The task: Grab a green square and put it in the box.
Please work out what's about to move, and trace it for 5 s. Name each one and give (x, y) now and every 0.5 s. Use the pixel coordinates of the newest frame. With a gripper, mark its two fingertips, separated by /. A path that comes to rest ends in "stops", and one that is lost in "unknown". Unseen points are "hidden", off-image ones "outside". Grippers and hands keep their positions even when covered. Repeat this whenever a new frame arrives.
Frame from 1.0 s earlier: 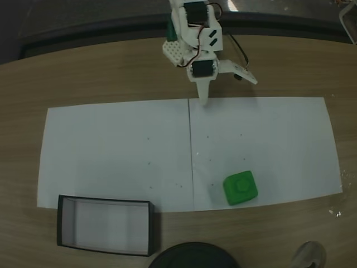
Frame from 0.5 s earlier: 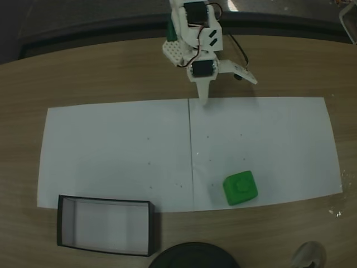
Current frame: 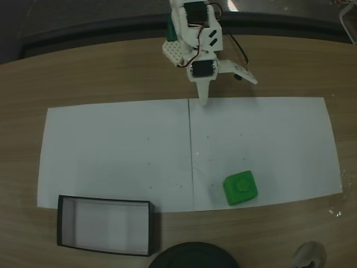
green square block: (240, 188) (240, 188) (240, 188) (240, 188) (240, 188) (240, 188) (240, 188) (240, 188) (240, 188) (193, 181) (113, 170)
white robot gripper: (204, 105)/(204, 102) (214, 102)/(213, 100) (225, 101)/(223, 99) (240, 102)/(238, 101) (251, 99)/(249, 98) (237, 104)/(234, 102) (245, 105)/(231, 104) (258, 160)/(243, 145) (255, 201)/(244, 173) (196, 198)/(197, 170) (107, 179)/(123, 158)

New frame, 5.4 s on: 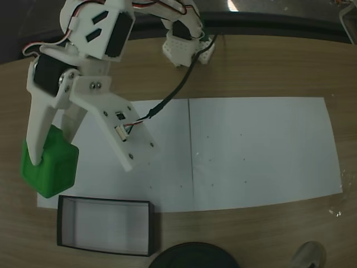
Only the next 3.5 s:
green square block: (50, 161) (75, 198) (93, 217) (97, 221) stops
white robot gripper: (36, 164)/(64, 149) (64, 201)/(85, 185) (83, 221)/(101, 205) (84, 228)/(104, 208) (75, 231)/(101, 207) (113, 188)/(123, 186) outside (190, 48)/(190, 45)

